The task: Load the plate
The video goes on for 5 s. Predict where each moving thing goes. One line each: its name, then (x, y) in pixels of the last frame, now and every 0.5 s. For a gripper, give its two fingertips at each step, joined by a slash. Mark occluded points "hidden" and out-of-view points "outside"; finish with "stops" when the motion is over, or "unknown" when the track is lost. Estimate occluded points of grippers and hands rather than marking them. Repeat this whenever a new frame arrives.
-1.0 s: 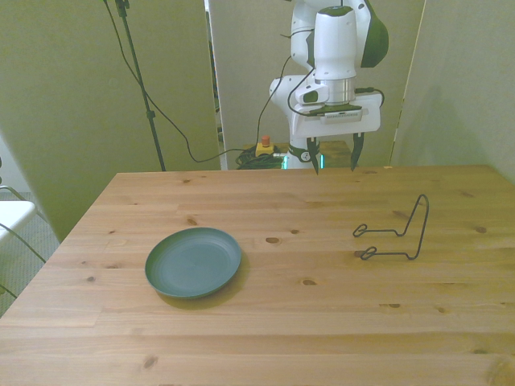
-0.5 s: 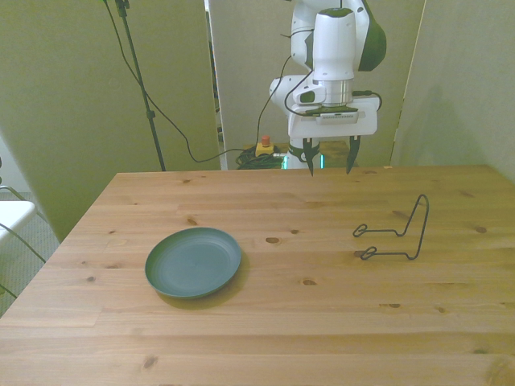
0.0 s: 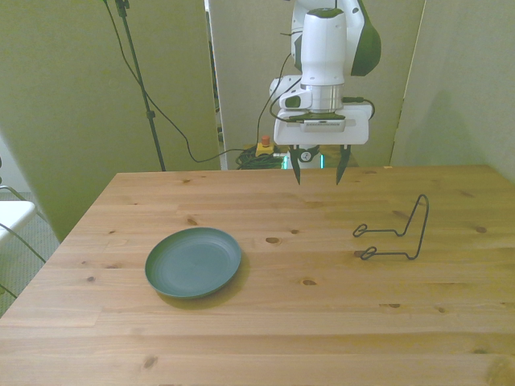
teal plate: (193, 263) (193, 263) (193, 263) (193, 263) (193, 263) (193, 263) (193, 263) (193, 263) (215, 254) (243, 241) (295, 213)
robot gripper: (299, 185)/(336, 185) (278, 202)/(319, 205) (250, 218)/(290, 227) (222, 234)/(261, 250) (208, 249)/(247, 267) (204, 251)/(242, 268) (215, 257)/(241, 268) (229, 264)/(241, 268) (254, 253)/(260, 256) (282, 236)/(285, 237) (326, 192)/(329, 192)

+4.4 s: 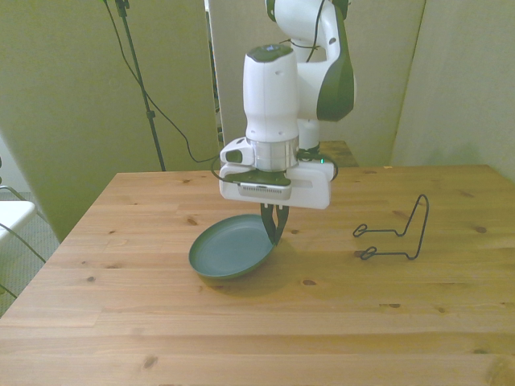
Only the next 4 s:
teal plate: (233, 247) (285, 218) (337, 190) (389, 162) (387, 166) (392, 178) (395, 191) (397, 199) (399, 207)
robot gripper: (274, 244)/(276, 246) (318, 200)/(320, 201) (362, 157)/(365, 155) (406, 113)/(409, 110) (402, 120)/(404, 117) (404, 132)/(407, 130) (408, 146)/(412, 145) (411, 155)/(414, 153) (413, 164)/(416, 162)

